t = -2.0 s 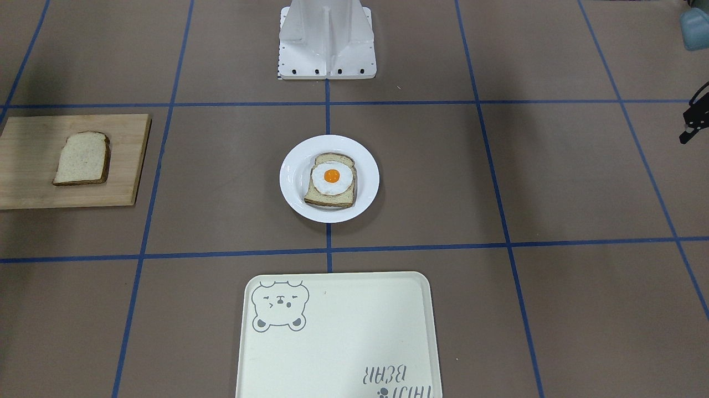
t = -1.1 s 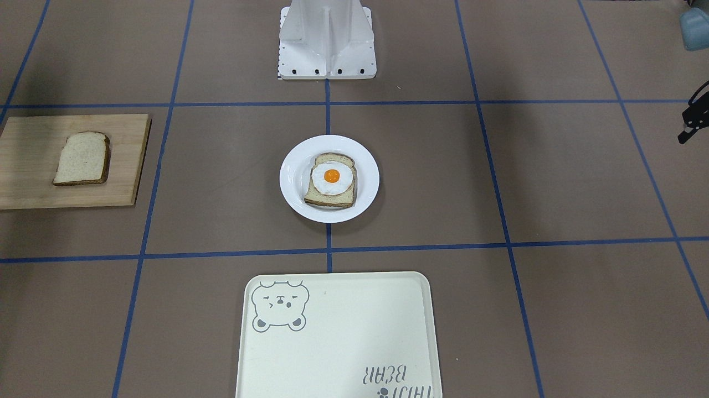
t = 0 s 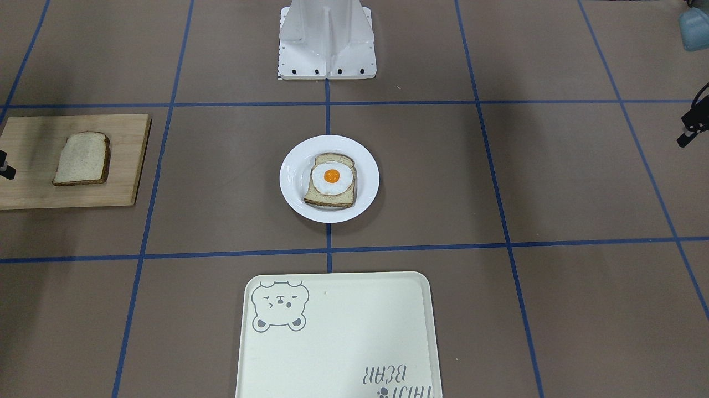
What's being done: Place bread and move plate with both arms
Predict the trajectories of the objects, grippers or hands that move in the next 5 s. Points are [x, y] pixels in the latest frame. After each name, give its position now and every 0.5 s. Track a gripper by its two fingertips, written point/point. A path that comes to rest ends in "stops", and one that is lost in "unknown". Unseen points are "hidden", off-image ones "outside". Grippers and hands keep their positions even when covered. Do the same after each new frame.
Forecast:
plain bread slice: [82, 158] [82, 158] [82, 158] [82, 158] [84, 158] [86, 157] [89, 157] [97, 153] [183, 156] [273, 160] [322, 166]
robot's right gripper: [13, 175]/outside [51, 172]/[16, 178] [68, 168]/[35, 174] [72, 169]/[43, 175] [72, 170]/[48, 175] [65, 173]/[59, 174] [66, 170]/[64, 170] [76, 159]/[75, 159] [143, 168]/[143, 168] [275, 167]/[274, 167] [320, 175]/[319, 175]

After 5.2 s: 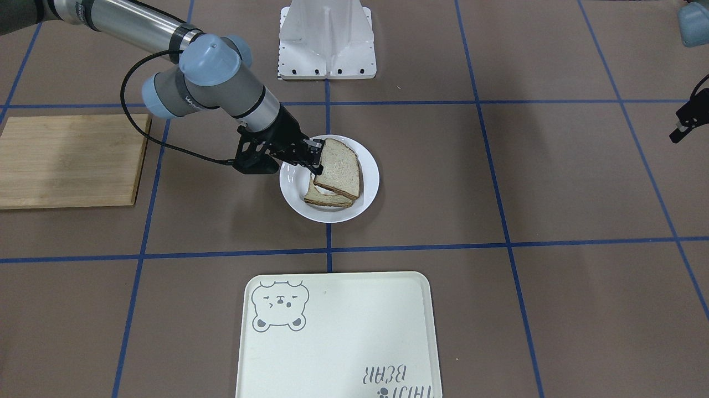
robot's left gripper: outside/[674, 141] outside/[672, 147] [691, 163]/[651, 156] [686, 164]/[646, 158] [600, 173]/[565, 170] [471, 167]/[438, 167] [403, 162]/[375, 163] [393, 169]/[368, 171] [385, 170]/[367, 171] [391, 172]/[375, 171] [390, 182]/[377, 181]
robot's right gripper: [319, 173]/[319, 173] [310, 171]/[309, 171] [309, 179]/[308, 179] [312, 184]/[310, 184] [302, 166]/[275, 169] [227, 192]/[192, 194] [151, 210]/[107, 215] [125, 213]/[79, 219] [124, 213]/[77, 219] stops

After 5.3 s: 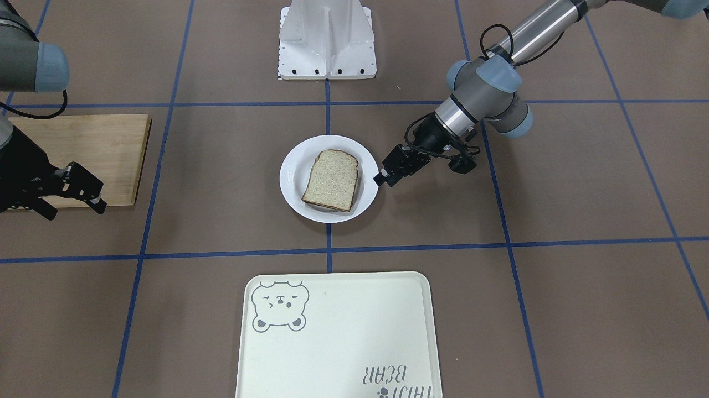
plain bread slice: [331, 180] [331, 180] [330, 180] [329, 181] [328, 181] [326, 182] [323, 187] [331, 225] [347, 286] [357, 327] [356, 332]
white round plate: [329, 178] [329, 178] [328, 178] [327, 179] [326, 179] [324, 180] [320, 184] [326, 222] [341, 282] [349, 322] [348, 327]
bread slice with fried egg: [331, 181] [331, 181] [330, 182] [329, 182] [328, 182] [326, 183] [323, 187] [330, 223] [344, 282] [353, 321] [351, 326]
robot's left gripper: [389, 183]/[377, 182] [383, 178]/[372, 177] [379, 174]/[368, 172] [374, 170]/[364, 169] [370, 169]/[366, 168] [366, 166]/[365, 165] [360, 161]/[359, 160] [374, 188]/[374, 187] [383, 251]/[382, 252] [382, 283]/[382, 284] [377, 292]/[377, 293]
robot's right gripper: [104, 210]/[58, 216] [96, 210]/[50, 216] [95, 211]/[49, 216] [96, 211]/[50, 217] [97, 211]/[51, 216] [99, 211]/[53, 217] [98, 211]/[52, 217] [94, 213]/[48, 218] [86, 213]/[39, 217] [80, 211]/[34, 214] [72, 211]/[27, 214]

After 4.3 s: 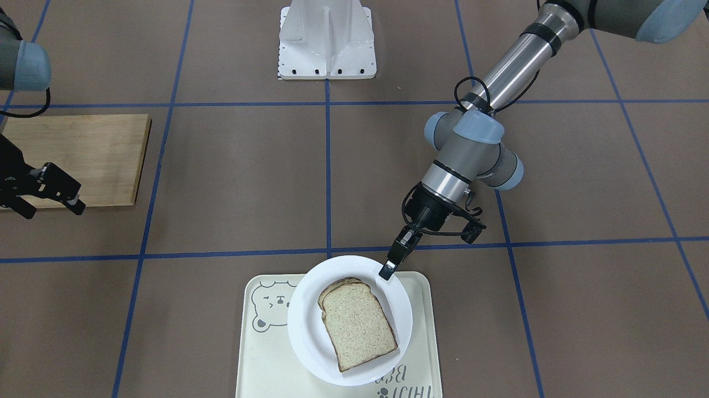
plain bread slice: [358, 325] [356, 330] [355, 335] stops
white round plate: [350, 321] [348, 325] [346, 330] stops
bread slice with fried egg: [353, 320] [352, 325] [351, 330] stops
robot's left gripper: [384, 275]/[384, 275] [380, 291]/[379, 291] [374, 290]/[373, 291] [382, 269]/[373, 279] [422, 231]/[414, 236] [524, 228]/[507, 226] [648, 248]/[610, 244] [693, 230]/[645, 224] [699, 200]/[656, 190] [706, 182]/[662, 171] outside/[691, 161]
robot's right gripper: [81, 211]/[35, 215] [75, 211]/[29, 214] [70, 212]/[25, 215] [68, 213]/[22, 215] [61, 214]/[15, 216] [29, 213]/outside [12, 213]/outside outside outside outside outside

